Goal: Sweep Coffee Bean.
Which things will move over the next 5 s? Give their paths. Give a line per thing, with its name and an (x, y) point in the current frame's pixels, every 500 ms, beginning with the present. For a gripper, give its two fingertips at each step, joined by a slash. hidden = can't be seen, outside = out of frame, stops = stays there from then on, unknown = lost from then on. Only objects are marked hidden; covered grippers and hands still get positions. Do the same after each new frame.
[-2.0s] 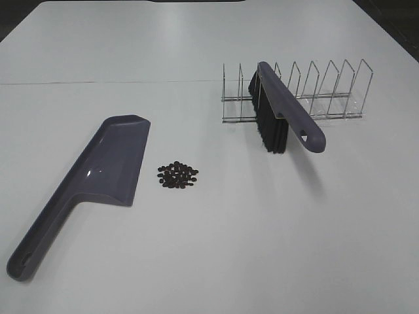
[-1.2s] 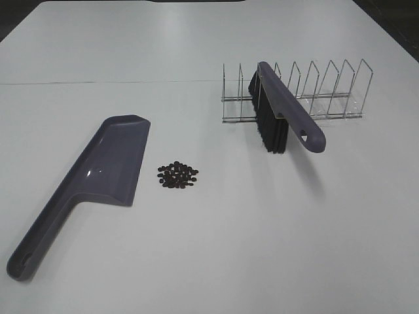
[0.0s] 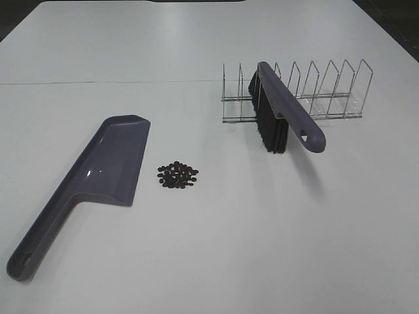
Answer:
left gripper: outside outside outside outside outside outside (0, 211)/(29, 220) (1, 211)/(57, 222) (18, 212)/(75, 222) (33, 211)/(79, 219) (44, 208)/(68, 215)

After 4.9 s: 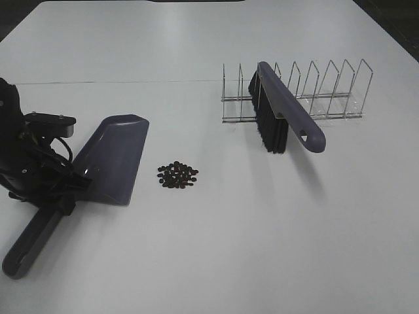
purple-gray dustpan: (86, 182) (85, 183) (81, 188) (92, 196) (92, 195) (93, 194) (91, 196) stops
purple-gray brush with black bristles: (282, 111) (282, 111) (282, 111) (282, 111) (282, 111) (282, 111) (282, 111) (282, 111) (283, 111) (284, 111) (299, 115)
left gripper: (44, 208)/(68, 215) (44, 209)/(69, 216) (39, 215)/(64, 222) (50, 226)/(75, 232) (50, 226)/(75, 232) (51, 226)/(76, 232) (50, 228)/(75, 234) stops
right gripper: outside outside outside outside outside (366, 88)/(415, 89) (303, 91)/(351, 92) (260, 102)/(305, 102) (265, 114)/(295, 113) (271, 118)/(289, 115) (284, 123)/(303, 119)

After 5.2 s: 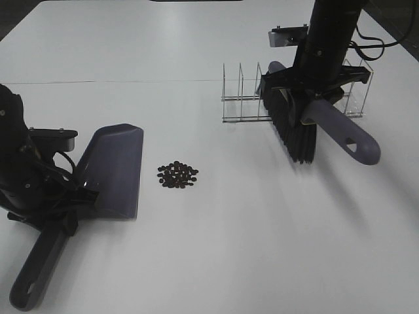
purple-gray dustpan: (88, 197) (97, 198) (85, 201) (81, 205) (84, 206) stops
purple-gray brush with black bristles: (310, 117) (302, 137) (296, 139) (295, 145) (275, 152) (238, 163) (188, 180) (141, 182) (131, 156) (144, 120) (163, 81)
pile of dark coffee beans: (177, 175) (177, 175) (177, 175) (177, 175) (177, 175) (177, 175) hidden (91, 189) stops
left gripper: (47, 229)/(72, 235) (56, 230)/(82, 235) (43, 232)/(68, 239) (36, 234)/(61, 242) (40, 235)/(64, 243) stops
right gripper: (293, 126)/(314, 122) (283, 148)/(304, 140) (278, 150)/(297, 143) (279, 155)/(297, 148) (259, 161)/(277, 154) (222, 171)/(241, 165) (169, 184)/(192, 181) (122, 181)/(148, 184) (115, 157)/(140, 161) (131, 125)/(154, 125) (146, 78)/(171, 75)

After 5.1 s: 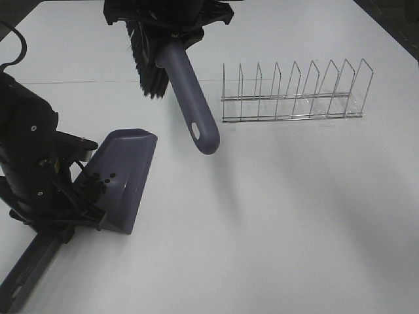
purple-gray dustpan: (86, 207) (87, 207) (87, 207) (88, 207) (88, 207) (88, 207) (88, 207) (88, 207) (89, 207) (101, 198) (116, 187)
purple-gray brush with black bristles: (168, 71) (245, 106) (322, 141) (348, 152) (341, 148) (320, 134) (302, 119) (296, 114) stops
pile of dark coffee beans: (92, 190) (92, 190) (92, 190) (93, 190) (93, 190) (93, 190) (93, 190) (93, 190) (93, 191) (102, 184) (114, 175)
left gripper: (42, 235)/(66, 243) (43, 236)/(67, 244) (43, 236)/(68, 244) (45, 237)/(70, 244) (45, 237)/(70, 245) (45, 237)/(70, 245) (45, 237)/(70, 245) (45, 237)/(70, 245) (47, 239)/(72, 246) (55, 226)/(87, 233) (65, 208)/(107, 215)
right gripper: (151, 65)/(176, 61) (227, 106)/(252, 102) (303, 148)/(327, 142) (328, 161)/(352, 154) (323, 157)/(345, 151) (306, 141)/(325, 137) (289, 126)/(309, 124) (283, 119)/(305, 119) (275, 101)/(309, 103) (276, 81)/(315, 83) (280, 61)/(320, 62)

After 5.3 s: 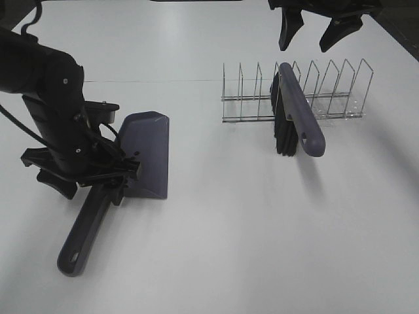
left gripper: (70, 199)/(117, 205) (24, 154)/(75, 158) outside outside outside outside outside outside outside outside outside
right gripper: (282, 50)/(323, 52) (299, 42)/(343, 42) (342, 77)/(393, 76) outside outside outside outside outside outside outside outside

